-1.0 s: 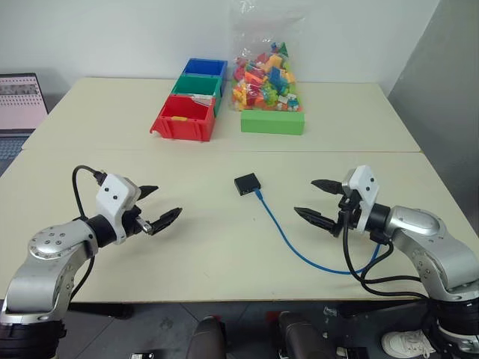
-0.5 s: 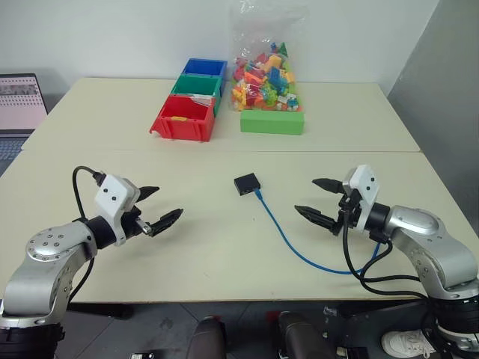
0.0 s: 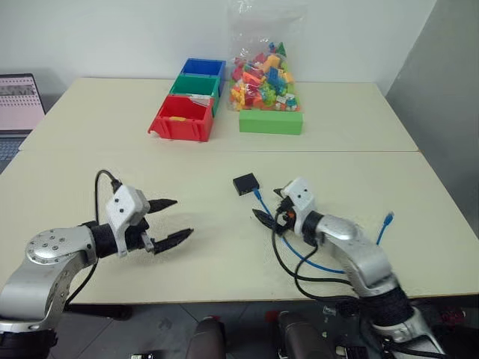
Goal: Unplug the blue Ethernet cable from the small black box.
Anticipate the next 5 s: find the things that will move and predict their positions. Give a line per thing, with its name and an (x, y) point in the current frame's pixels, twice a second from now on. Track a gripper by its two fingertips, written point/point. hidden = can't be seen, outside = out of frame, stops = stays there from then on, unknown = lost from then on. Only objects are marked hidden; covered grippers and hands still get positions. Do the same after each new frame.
small black box: (247, 184) (247, 184) (238, 197) (228, 210) (220, 220) (217, 222) (218, 221) (218, 221) (218, 224) (218, 226) (220, 228)
blue Ethernet cable: (316, 265) (316, 265) (320, 261) (324, 257) (328, 253) (327, 248) (327, 248) (327, 247) (327, 249) (328, 252) (329, 256)
left gripper: (177, 201)/(193, 230) (186, 203)/(201, 233) (196, 206)/(208, 233) (206, 209)/(215, 233) (214, 210)/(220, 231) (217, 214)/(219, 225) (218, 213)/(220, 222) (219, 214)/(221, 223) (219, 217)/(221, 226) (220, 220)/(221, 229) (221, 222)/(222, 231)
right gripper: (273, 190)/(252, 209) (263, 194)/(249, 200) (255, 198)/(246, 205) (247, 203)/(243, 210) (239, 206)/(240, 214) (236, 206)/(237, 213) (234, 205)/(237, 218) (238, 205)/(236, 226) (237, 209)/(235, 226) (235, 212)/(234, 226) (236, 217)/(235, 225)

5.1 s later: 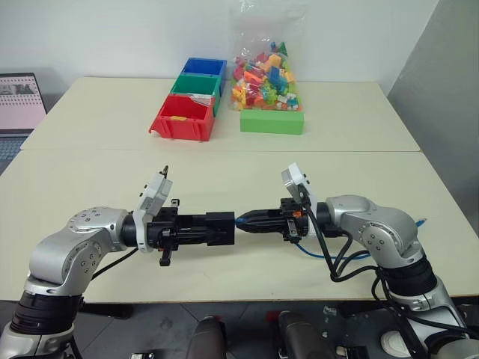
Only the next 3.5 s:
small black box: (220, 228) (212, 237) (209, 225) (194, 191) (174, 156) (170, 168) stops
blue Ethernet cable: (329, 257) (338, 264) (348, 244) (355, 238) stops
left gripper: (222, 222)/(222, 231) (213, 231)/(213, 240) (210, 219)/(211, 228) (193, 187)/(199, 193) (170, 153)/(181, 158) (162, 168)/(179, 172) (148, 181)/(177, 187) (137, 184)/(158, 200)
right gripper: (237, 218)/(236, 225) (254, 217)/(253, 223) (284, 171)/(281, 174) (284, 158)/(275, 171) (261, 159)/(246, 184) (256, 166)/(241, 189) (264, 174)/(249, 197) (302, 183)/(290, 207)

